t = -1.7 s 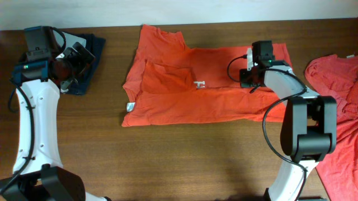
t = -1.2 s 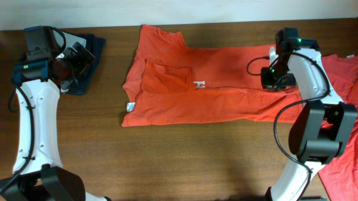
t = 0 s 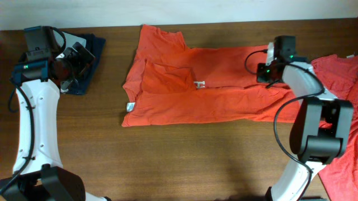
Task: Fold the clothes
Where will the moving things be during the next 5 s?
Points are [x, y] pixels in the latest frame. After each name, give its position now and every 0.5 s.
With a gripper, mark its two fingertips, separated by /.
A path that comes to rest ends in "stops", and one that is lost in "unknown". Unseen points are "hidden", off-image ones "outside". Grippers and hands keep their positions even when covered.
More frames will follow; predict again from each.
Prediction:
robot's left gripper: [71, 78]/[91, 56] [71, 78]/[91, 56] [71, 78]/[91, 56] [71, 77]/[90, 54] [71, 84]/[90, 61] [109, 116]/[124, 106] [118, 120]/[135, 112] [128, 118]/[146, 112] [124, 121]/[141, 116] [123, 122]/[135, 118] [125, 122]/[126, 122]
robot's right gripper: [266, 75]/[266, 76] [297, 89]/[297, 89] [294, 88]/[294, 88] [295, 65]/[318, 72] [310, 69]/[337, 80] stops

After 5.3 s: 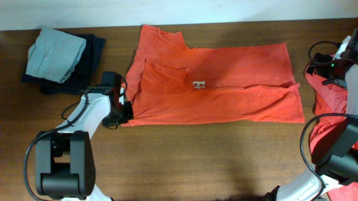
robot's left gripper: [123, 120]/[124, 120] [120, 113]/[122, 113] [120, 113]/[122, 112] [120, 112]/[123, 112] [120, 112]/[122, 112] [115, 113]/[116, 113] [106, 114]/[108, 114] [100, 115]/[109, 113] [94, 61]/[118, 54] [102, 12]/[126, 8] [121, 20]/[144, 18]
robot's right gripper: [310, 69]/[337, 80] [314, 61]/[341, 72] [305, 68]/[330, 79] [305, 104]/[305, 104] [296, 117]/[296, 117] [294, 121]/[294, 121] [297, 120]/[297, 120] [298, 114]/[299, 115] [294, 73]/[307, 81] [281, 43]/[306, 47] [279, 32]/[307, 35]

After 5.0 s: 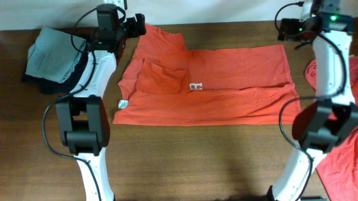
robot's left gripper: [121, 20]/[144, 18] [124, 26]/[145, 24] [126, 23]/[146, 22] [139, 33]/[157, 33] [138, 23]/[154, 23] [138, 33]/[153, 34] [136, 37]/[150, 38] [137, 42]/[145, 42] [130, 33]/[147, 34] stops
robot's right gripper: [279, 32]/[307, 35] [268, 45]/[293, 45] [267, 48]/[290, 49] [267, 50]/[290, 51] [266, 51]/[289, 52] [266, 51]/[289, 52] [266, 51]/[289, 52] [266, 52]/[289, 53] [267, 50]/[290, 51] [264, 48]/[286, 49] [267, 49]/[280, 50]

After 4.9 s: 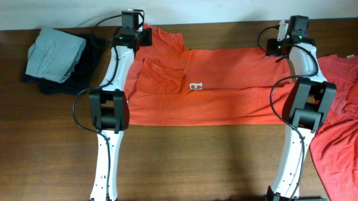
robot's left gripper: [132, 32]/[148, 33] [132, 30]/[147, 31] [134, 37]/[147, 38] [135, 42]/[147, 43] [140, 42]/[143, 42] [141, 30]/[141, 30] [141, 35]/[141, 35] [139, 37]/[139, 37] [135, 31]/[135, 31] [132, 37]/[132, 37] [129, 47]/[129, 47]
robot's right gripper: [267, 49]/[280, 50] [269, 49]/[278, 50] [269, 49]/[278, 50] [269, 49]/[278, 50] [269, 50]/[277, 50] [273, 48]/[273, 48] [273, 50]/[273, 50] [275, 45]/[275, 45] [274, 45]/[274, 45] [285, 43]/[285, 43] [285, 54]/[285, 54]

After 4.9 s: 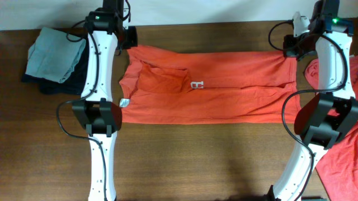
orange T-shirt with white print: [207, 87] [208, 92] [206, 97] [205, 99] [205, 101] [205, 102] [206, 103] stops
robot's left gripper: [129, 45]/[129, 45] [128, 54]/[128, 54] [127, 63]/[127, 63] [127, 63]/[127, 63] [126, 78]/[126, 78] [127, 91]/[127, 91] [128, 104]/[128, 104] [116, 97]/[116, 97] [119, 105]/[119, 105] [119, 111]/[119, 111] [120, 114]/[120, 114]
robot's right gripper: [284, 52]/[285, 52] [287, 63]/[287, 63] [286, 74]/[287, 74] [286, 79]/[286, 79] [289, 81]/[289, 81] [282, 95]/[282, 95] [280, 112]/[280, 112] [283, 105]/[283, 106] [285, 108]/[285, 108] stops

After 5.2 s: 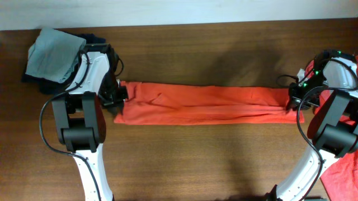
robot's left gripper: [115, 116]/[123, 114] [105, 101]/[127, 95] [133, 88]/[140, 86] [137, 102]/[144, 101] [136, 102]/[142, 101] [137, 97]/[141, 97] [136, 97]/[141, 97] [136, 97]/[141, 97] [136, 96]/[140, 96] [138, 97]/[141, 97] [127, 89]/[135, 87]
robot's right gripper: [286, 108]/[291, 110] [283, 96]/[302, 103] [271, 86]/[287, 90] [230, 81]/[230, 81] [200, 95]/[200, 95] [202, 104]/[202, 104] [201, 109]/[201, 109] [203, 116]/[203, 116] [198, 106]/[198, 106] [181, 105]/[182, 105] [181, 98]/[181, 98]

